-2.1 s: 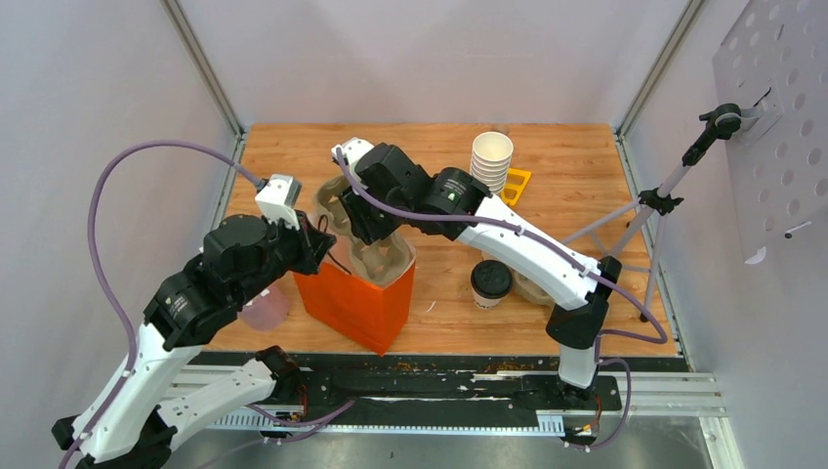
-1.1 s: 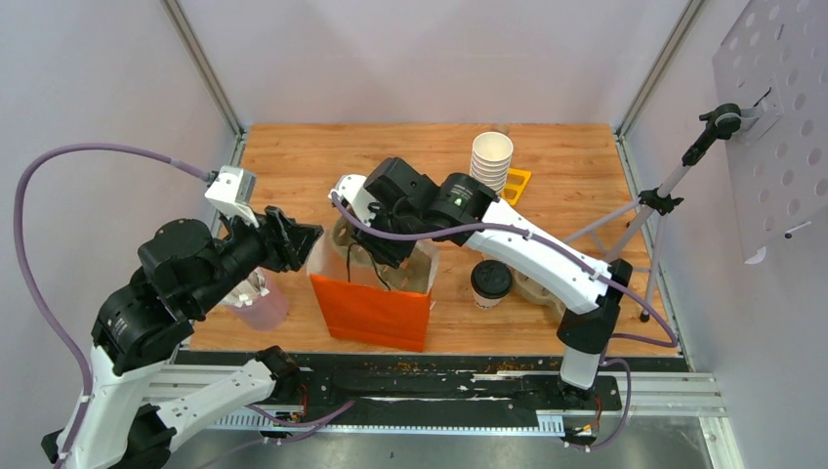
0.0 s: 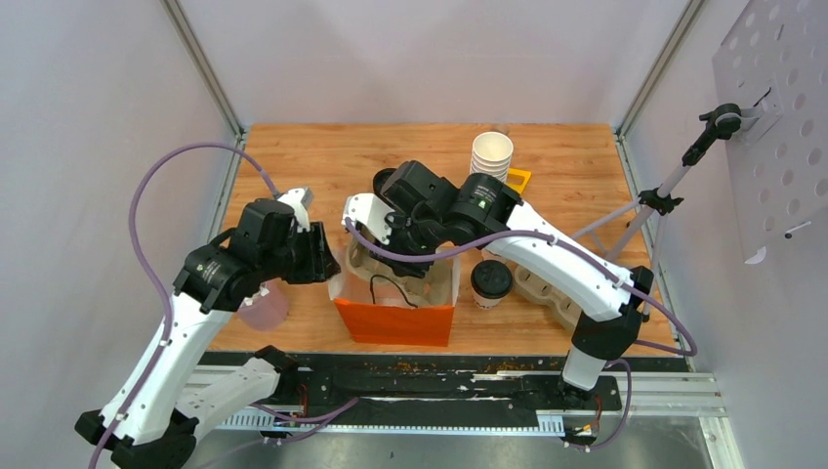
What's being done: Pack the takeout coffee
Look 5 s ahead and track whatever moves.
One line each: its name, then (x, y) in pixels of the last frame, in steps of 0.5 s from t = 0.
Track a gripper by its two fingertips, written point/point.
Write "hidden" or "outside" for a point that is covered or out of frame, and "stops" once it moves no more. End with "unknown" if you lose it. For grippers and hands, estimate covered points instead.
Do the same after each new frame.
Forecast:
brown pulp cup carrier: (399, 275) (404, 282) (406, 289) (406, 297) (406, 304) stops
robot's left gripper: (323, 269)/(339, 268) (343, 265)/(343, 265) (349, 264)/(349, 264) (350, 265)/(350, 265) (346, 264)/(351, 264) (333, 254)/(358, 255) (316, 250)/(352, 252) (315, 256)/(349, 260) stops
robot's right gripper: (399, 272)/(401, 258) (402, 283)/(404, 269) (408, 290)/(409, 275) (412, 300)/(415, 281) (409, 293)/(413, 271) (390, 269)/(409, 231) (453, 209)/(501, 189) (491, 238)/(536, 230) (482, 276)/(517, 260) (477, 278)/(507, 258) (474, 281)/(503, 262)

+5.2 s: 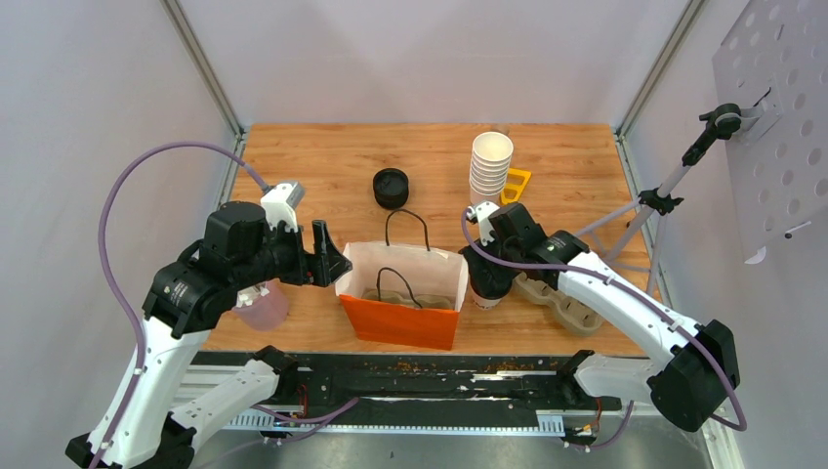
white coffee cup with black lid: (490, 284) (490, 284) (490, 284) (490, 285) (491, 287) (490, 288) (489, 288) (488, 289) (495, 268) (505, 219) (468, 230)
robot's left gripper: (317, 260)/(351, 264) (317, 260)/(351, 264) (318, 260)/(351, 264) (318, 259)/(351, 263) (319, 259)/(352, 263) (321, 257)/(354, 260) (326, 236)/(360, 240) (320, 236)/(355, 240) (318, 243)/(353, 247) (321, 247)/(354, 251) (332, 255)/(353, 258)
robot's right gripper: (474, 283)/(502, 263) (475, 285)/(503, 265) (477, 287)/(505, 268) (478, 287)/(504, 268) (479, 291)/(506, 270) (483, 294)/(505, 266) (484, 297)/(501, 267) (483, 296)/(498, 269) (490, 283)/(507, 255) (505, 232)/(532, 201) (485, 247)/(504, 215)

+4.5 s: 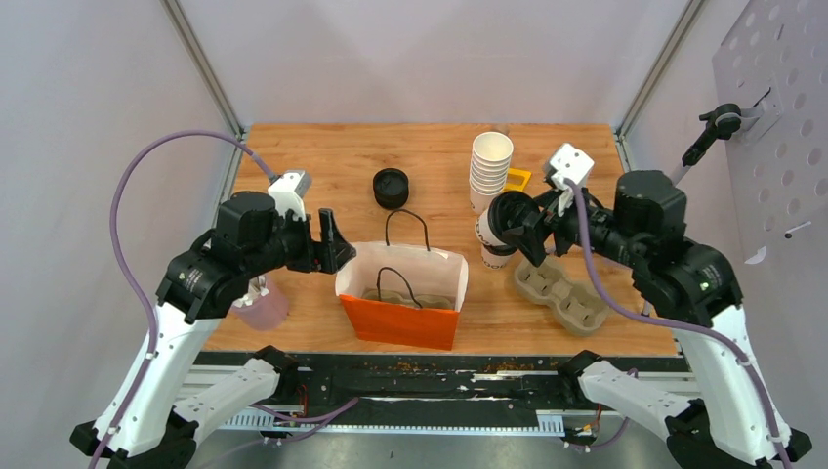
orange paper bag: (401, 294) (401, 292) (400, 290) (398, 283) (394, 282) (390, 281) (387, 280) (390, 277) (411, 258) (427, 244) (408, 259)
brown pulp cup carrier: (406, 308) hidden hidden hidden hidden (396, 290) (395, 291) (396, 290) hidden hidden hidden
white coffee cup with black lid: (505, 219) (468, 230) (430, 241) (403, 250) (402, 266) (402, 281) (403, 290) (406, 291) hidden hidden hidden
robot's left gripper: (321, 247)/(354, 251) (332, 255)/(353, 258) (347, 257)/(347, 257) (349, 232)/(349, 232) (342, 208)/(356, 209) (326, 252)/(347, 254) (317, 261)/(339, 264) (340, 257)/(340, 257) (358, 224)/(358, 224) (345, 202)/(361, 203) (333, 220)/(360, 226)
robot's right gripper: (505, 232)/(532, 201) (484, 248)/(502, 215) (416, 274)/(431, 238) (402, 258)/(413, 219) (402, 259)/(410, 219) (404, 289)/(407, 249) (407, 308)/(408, 268) (411, 305)/(413, 265) (428, 263)/(432, 225) (427, 251)/(428, 213) (414, 282)/(409, 243)

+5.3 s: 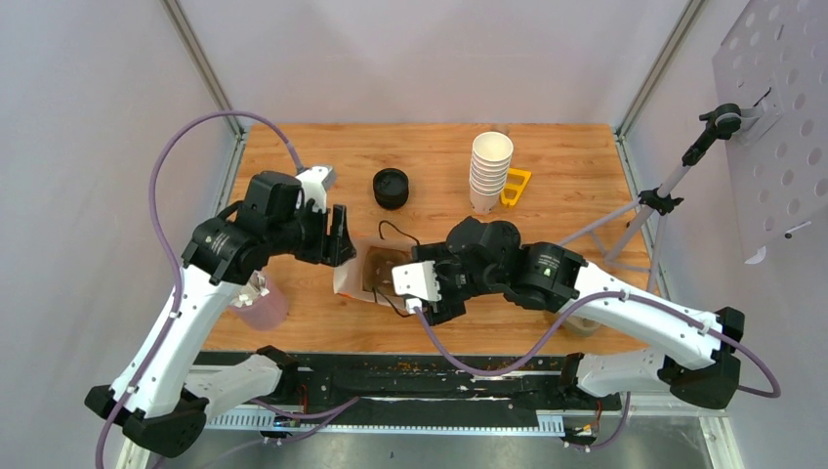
orange paper bag: (395, 277) (398, 281) (401, 286) (402, 286) (404, 287) (407, 291) (408, 290) (408, 288) (408, 284) (407, 277) (407, 274)
white coffee cup with black lid: hidden hidden (406, 281) (396, 279) (394, 282) (394, 287) (390, 287) (385, 285) (386, 284) (382, 279) (380, 276)
robot's left gripper: (330, 247)/(355, 253) (328, 281)/(351, 286) (344, 290)/(344, 290) (345, 282)/(345, 282) (335, 290)/(350, 295) (347, 302)/(347, 302) (351, 302)/(351, 302) (351, 302)/(351, 302) (351, 300)/(351, 300) (351, 296)/(351, 296) (350, 291)/(350, 291)
robot's right gripper: (427, 302)/(421, 263) (429, 309)/(423, 270) (414, 314)/(408, 276) (399, 305)/(392, 269) (399, 316)/(390, 281) (407, 317)/(398, 283) (397, 314)/(389, 280) (394, 310)/(386, 276) (393, 307)/(386, 274) (391, 297)/(384, 264) (389, 296)/(380, 265)

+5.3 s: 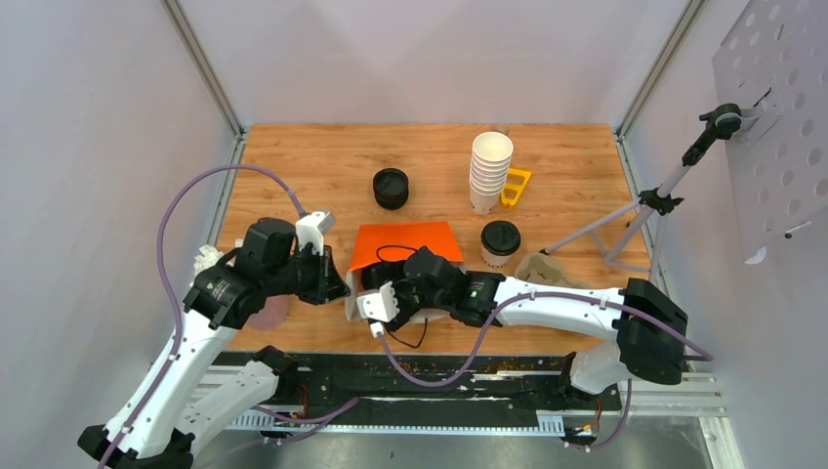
orange paper bag: (406, 272) (405, 267) (402, 266) (399, 264) (396, 263) (393, 261) (395, 259) (393, 255) stops
white coffee cup with black lid: (379, 273) (385, 266) (380, 266) (377, 263) (374, 261) (376, 255) (376, 254) (373, 251) stops
robot's left gripper: (349, 291)/(349, 291) (347, 288)/(347, 288) (348, 287)/(348, 287) (333, 283)/(342, 285) (330, 282)/(349, 285) (339, 283)/(339, 283) stops
robot's right gripper: (388, 295)/(380, 264) (395, 284)/(390, 251) (389, 284)/(384, 252) (385, 283)/(379, 251) (380, 281)/(375, 249) (385, 272)/(380, 240) (386, 269)/(381, 238) (379, 266)/(373, 235) (376, 272)/(369, 241) stops

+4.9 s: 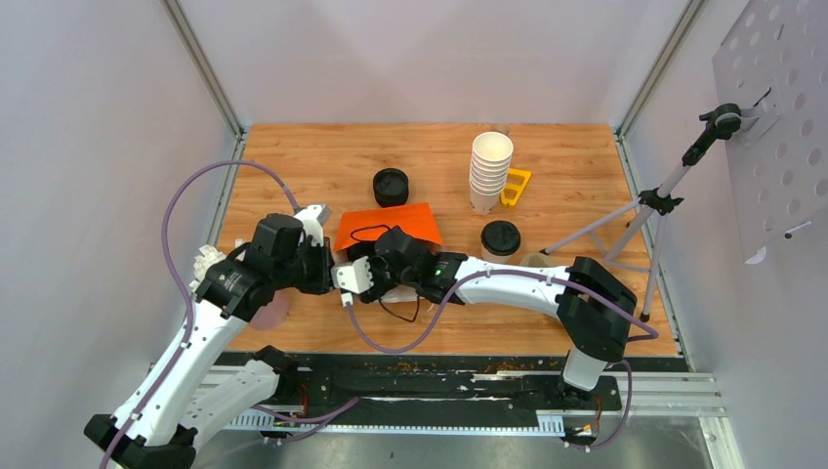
robot's right gripper: (372, 268)/(367, 238) (371, 267)/(366, 237) (371, 267)/(366, 235) (371, 271)/(366, 235) (375, 263)/(372, 237) (373, 253)/(372, 246) stops

